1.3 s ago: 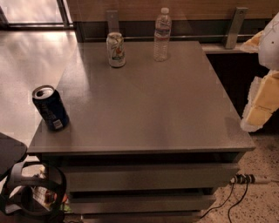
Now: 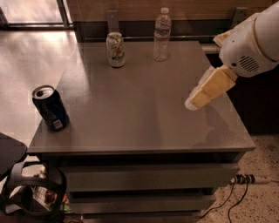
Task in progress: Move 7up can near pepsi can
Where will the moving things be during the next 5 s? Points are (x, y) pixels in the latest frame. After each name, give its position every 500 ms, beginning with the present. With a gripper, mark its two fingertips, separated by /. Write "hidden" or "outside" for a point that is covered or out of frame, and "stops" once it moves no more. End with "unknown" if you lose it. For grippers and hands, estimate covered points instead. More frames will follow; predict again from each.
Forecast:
white 7up can: (116, 50) (116, 50) (116, 50) (116, 50) (116, 50) (116, 50) (116, 50) (116, 50) (116, 50) (113, 50) (109, 52)
robot gripper with yellow fingers: (188, 106)/(214, 39) (161, 82)/(193, 24) (153, 75)/(187, 19) (143, 69)/(176, 19) (129, 63)/(162, 20) (119, 59)/(151, 21) (109, 57)/(140, 23) (101, 57)/(131, 27) (96, 60)/(127, 34) (98, 56)/(114, 38) (100, 51)/(105, 42)

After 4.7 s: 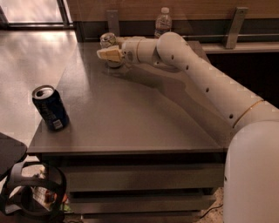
white 7up can: (112, 51) (108, 52) (106, 53) (105, 51) (103, 46) (103, 48) (99, 66) (96, 83) (91, 96) (90, 101) (90, 103)
robot gripper with yellow fingers: (99, 54)/(110, 39) (99, 51)/(104, 42) (98, 52)/(102, 43) (96, 50)/(101, 41) (95, 45)/(100, 34) (94, 48)/(99, 36) (90, 65)/(96, 53) (86, 82)/(93, 70) (81, 97)/(88, 83) (80, 104)/(87, 89) (79, 107)/(87, 91)

